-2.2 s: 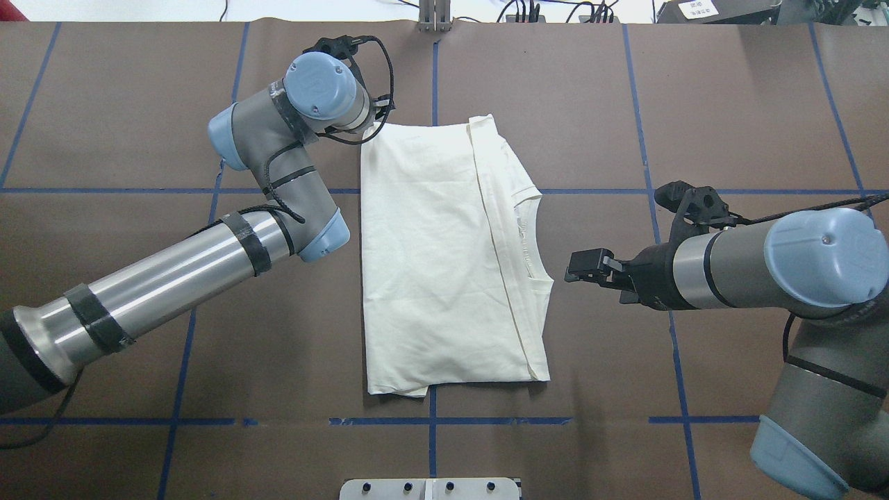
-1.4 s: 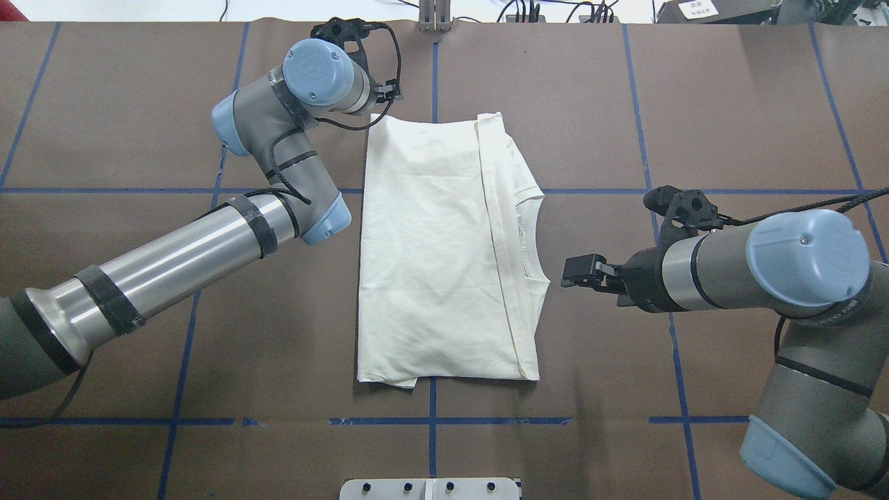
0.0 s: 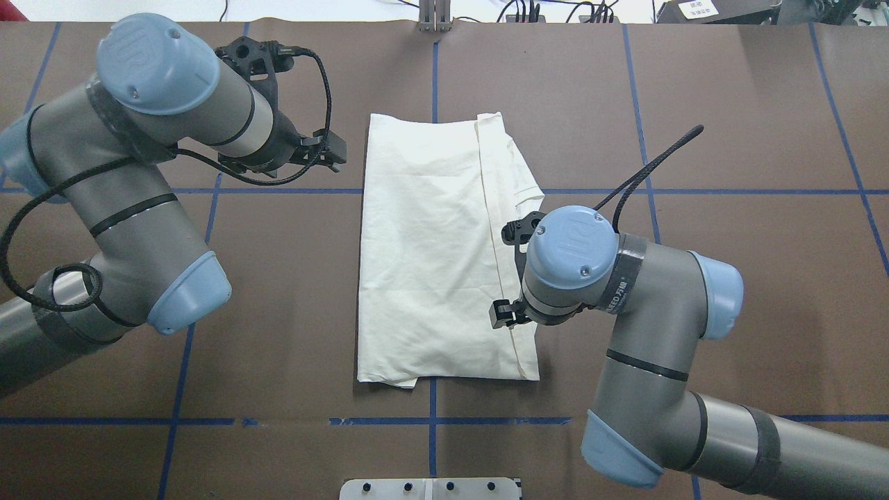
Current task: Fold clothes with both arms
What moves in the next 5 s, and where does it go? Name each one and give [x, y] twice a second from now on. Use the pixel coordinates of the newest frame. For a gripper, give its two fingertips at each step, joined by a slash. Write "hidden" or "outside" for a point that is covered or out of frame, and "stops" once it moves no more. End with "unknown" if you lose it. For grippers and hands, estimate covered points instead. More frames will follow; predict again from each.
cream T-shirt: [446, 251] [446, 251] [446, 251] [449, 252] [462, 253] [474, 254] stops
robot's left gripper: [277, 171]/[334, 166] [269, 175]/[327, 170] [268, 176]/[326, 171] [270, 179]/[328, 173] [272, 180]/[330, 174] [279, 187]/[337, 181] stops
robot's right gripper: [511, 324]/[565, 312] [503, 331]/[555, 318] [509, 337]/[560, 324] [517, 340]/[568, 327] [533, 333]/[584, 319] [567, 318]/[617, 302] [585, 291]/[636, 274] [557, 235]/[607, 218] [507, 206]/[554, 191] [511, 204]/[556, 188] [518, 200]/[563, 184]

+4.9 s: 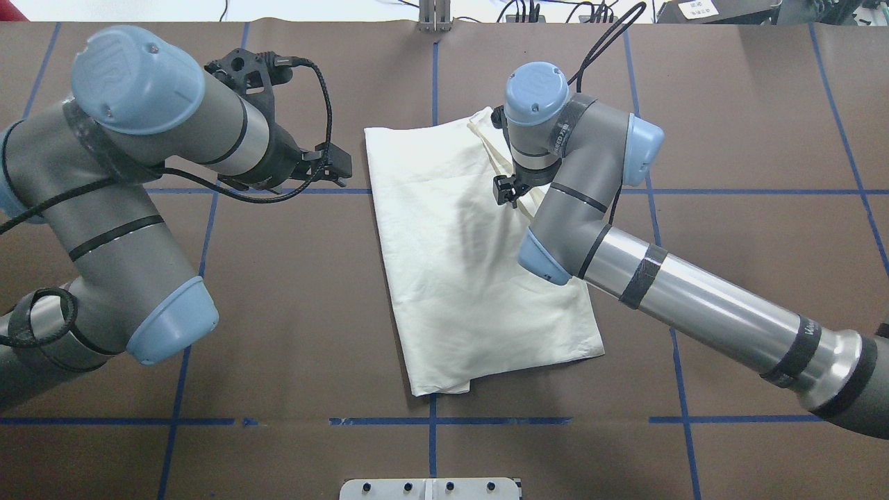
robot's left gripper: [283, 186]/[341, 180] [285, 186]/[343, 180] [284, 187]/[343, 180] [316, 243]/[373, 229] [374, 361]/[424, 338] [395, 370]/[437, 347] [407, 387]/[441, 369] [410, 386]/[437, 372] [418, 382]/[428, 377] [415, 376]/[416, 376] [394, 368]/[396, 368]
robot's right gripper: [516, 203]/[561, 187] [540, 181]/[585, 165] [580, 145]/[625, 128] [544, 131]/[592, 118] [553, 147]/[603, 141] [557, 154]/[607, 150] [558, 155]/[608, 150] [559, 154]/[609, 150] [560, 154]/[610, 150] [553, 173]/[604, 175] [523, 233]/[574, 250]

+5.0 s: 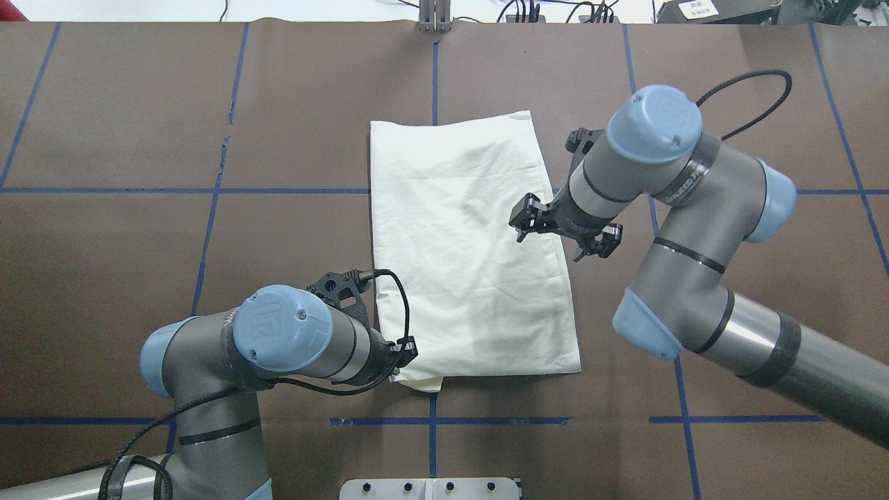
cream T-shirt: [468, 251] [468, 251] [468, 251] [468, 251] [468, 251] [468, 252] [470, 256] [472, 258] [468, 265] [459, 276] [453, 276]
robot's left gripper: [394, 368]/[395, 367] [392, 368]/[393, 368] [393, 370]/[394, 369] [394, 371]/[395, 370] [394, 370]/[395, 370] [394, 370]/[395, 370] [394, 371]/[395, 370] [394, 371]/[396, 370] [395, 375]/[396, 375] [382, 423]/[384, 423] [375, 408]/[377, 408]
robot's right gripper: [521, 239]/[572, 257] [501, 301]/[547, 330] [506, 331]/[551, 362] [516, 342]/[562, 372] [519, 348]/[564, 378] [523, 354]/[556, 376] [524, 358]/[546, 372] [531, 361]/[533, 362] [525, 356]/[527, 357] [517, 388]/[519, 389] [511, 379]/[513, 380]

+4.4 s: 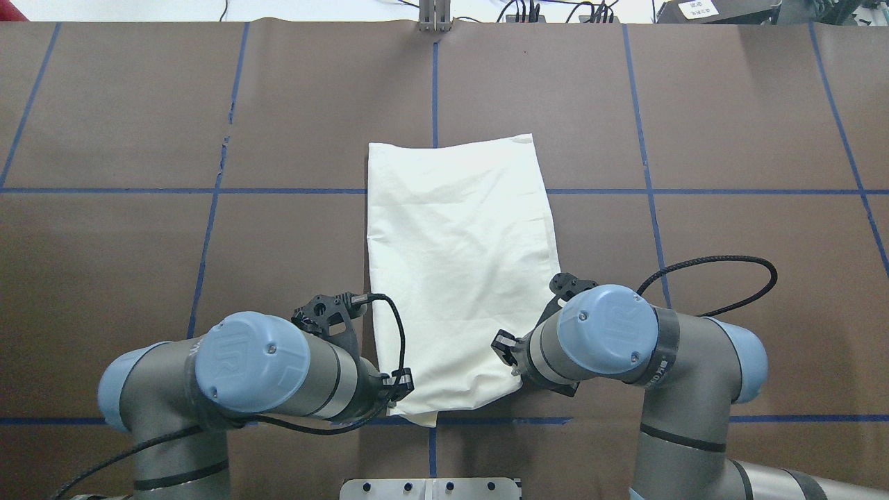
cream T-shirt: [461, 276] [455, 276] [448, 275] [443, 247] [440, 226] [442, 218] stops
robot's left gripper: [387, 409]/[388, 409] [377, 426]/[379, 426] [371, 321]/[372, 321] [362, 218]/[364, 218] [352, 177]/[353, 176] [340, 160]/[366, 150] [303, 147]/[350, 133] [279, 162]/[327, 148] stops
robot's right gripper: [517, 377]/[519, 378] [513, 392]/[515, 393] [500, 306]/[502, 307] [479, 197]/[481, 198] [469, 159]/[470, 160] [480, 136]/[504, 149] [467, 126]/[513, 148] [456, 185]/[505, 193] [467, 191]/[515, 189] [488, 167]/[534, 162] [533, 128]/[579, 120]

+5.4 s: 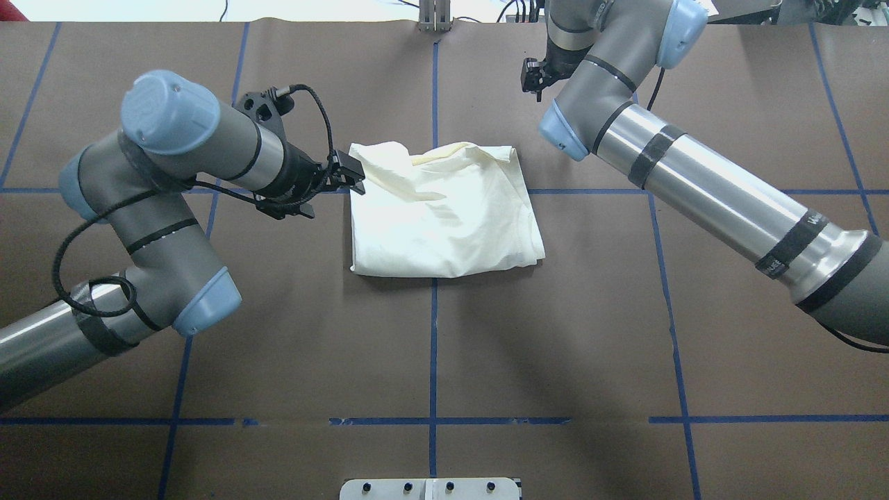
robot's left gripper: [318, 214]/[364, 192] [361, 241]/[403, 217] [375, 244]/[399, 230] [373, 256]/[399, 242] [362, 269]/[392, 253] [358, 279]/[390, 262] [316, 259]/[364, 241] [161, 199]/[216, 196] outside outside outside
robot's right gripper: [541, 96]/[589, 89] [553, 73]/[603, 69] [555, 69]/[605, 65] [554, 68]/[604, 64] [554, 68]/[604, 64] [556, 68]/[606, 64] [594, 80]/[644, 78] [724, 95]/[774, 91] [884, 136]/outside outside outside

